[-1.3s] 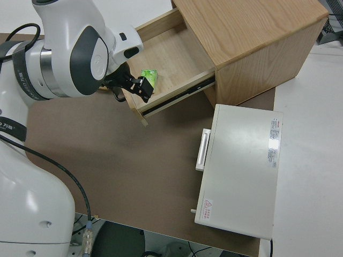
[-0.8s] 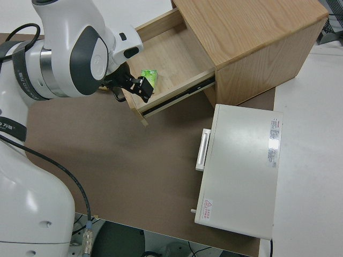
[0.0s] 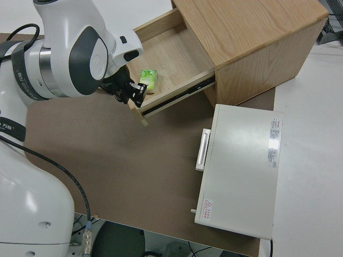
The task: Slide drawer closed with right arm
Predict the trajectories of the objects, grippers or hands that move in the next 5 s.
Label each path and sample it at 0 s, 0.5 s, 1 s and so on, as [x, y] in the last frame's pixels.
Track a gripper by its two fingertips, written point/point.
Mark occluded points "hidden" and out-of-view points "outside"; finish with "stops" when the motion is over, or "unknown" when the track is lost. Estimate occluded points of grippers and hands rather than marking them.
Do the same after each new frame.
wooden drawer with black handle: [155, 67] [155, 67] [155, 67] [155, 67] [156, 67] [158, 66] [159, 65] [177, 56] [198, 45] [215, 36] [219, 34]
robot's right gripper: [140, 106]/[127, 102] [112, 111]/[112, 110] [89, 110]/[89, 110] [95, 109]/[95, 109] [103, 106]/[103, 106] [112, 101]/[111, 100] [118, 96]/[118, 96] [140, 80]/[140, 80] [164, 73]/[164, 73] [182, 65]/[182, 64] [188, 63]/[188, 63]

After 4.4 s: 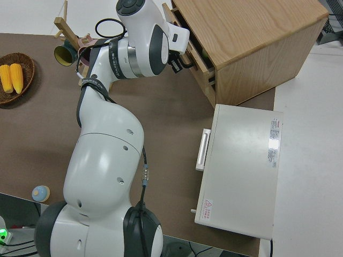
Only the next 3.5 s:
wooden drawer with black handle: [214, 36] [218, 34] [222, 32] stops
robot's right gripper: [179, 66]/[179, 66] [188, 63]/[187, 63] [188, 63]/[187, 63] [165, 66]/[165, 66] [148, 80]/[145, 78] [141, 90]/[120, 84] [139, 100]/[111, 95] [149, 104]/[119, 100]

